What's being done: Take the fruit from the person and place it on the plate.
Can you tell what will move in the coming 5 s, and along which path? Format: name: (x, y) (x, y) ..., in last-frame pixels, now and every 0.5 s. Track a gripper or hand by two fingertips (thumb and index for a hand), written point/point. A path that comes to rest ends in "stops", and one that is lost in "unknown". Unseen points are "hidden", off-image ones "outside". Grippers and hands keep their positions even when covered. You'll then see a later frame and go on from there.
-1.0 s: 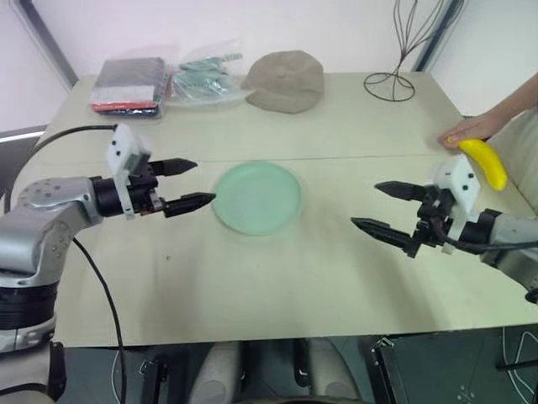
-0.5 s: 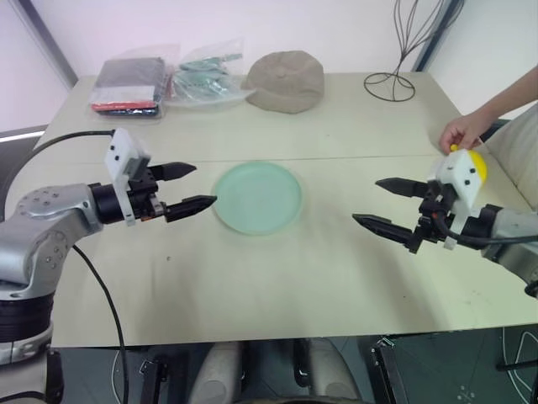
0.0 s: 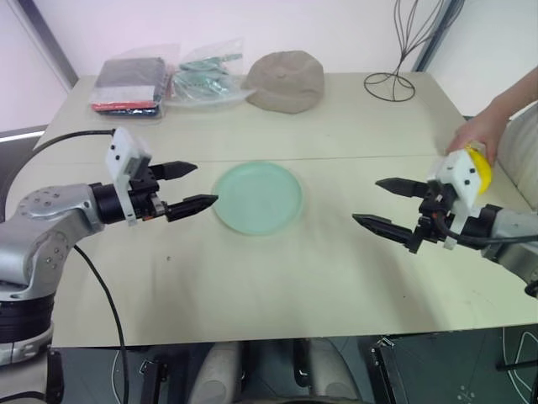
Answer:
yellow banana: (477, 171) (431, 164) (293, 141) (300, 158) (306, 160) (308, 162) (306, 157) (292, 147) (246, 143) (227, 177) (235, 181)
left gripper: (198, 167)/(219, 197) (200, 165)/(221, 195) (202, 164)/(222, 194) (198, 159)/(219, 186) (199, 158)/(221, 185) (198, 158)/(221, 185) (198, 157)/(221, 185) (192, 162)/(215, 189) (191, 171)/(213, 197) (187, 170)/(210, 196) (178, 186)/(200, 215)
right gripper: (375, 183)/(351, 215) (375, 183)/(352, 215) (377, 169)/(351, 200) (356, 143)/(324, 185) (329, 147)/(301, 194) (320, 142)/(294, 186) (313, 156)/(300, 174) (297, 151)/(283, 169) (252, 149)/(236, 163) (231, 178)/(216, 188) (238, 181)/(223, 188)
human hand: (490, 163)/(448, 152) (463, 151)/(436, 152) (330, 162)/(308, 141) (333, 175)/(312, 153) (335, 177)/(315, 155) (337, 177)/(315, 155) (337, 171)/(313, 151) (431, 147)/(419, 135) (446, 144)/(435, 132) (446, 141)/(434, 131) (442, 141)/(432, 131)

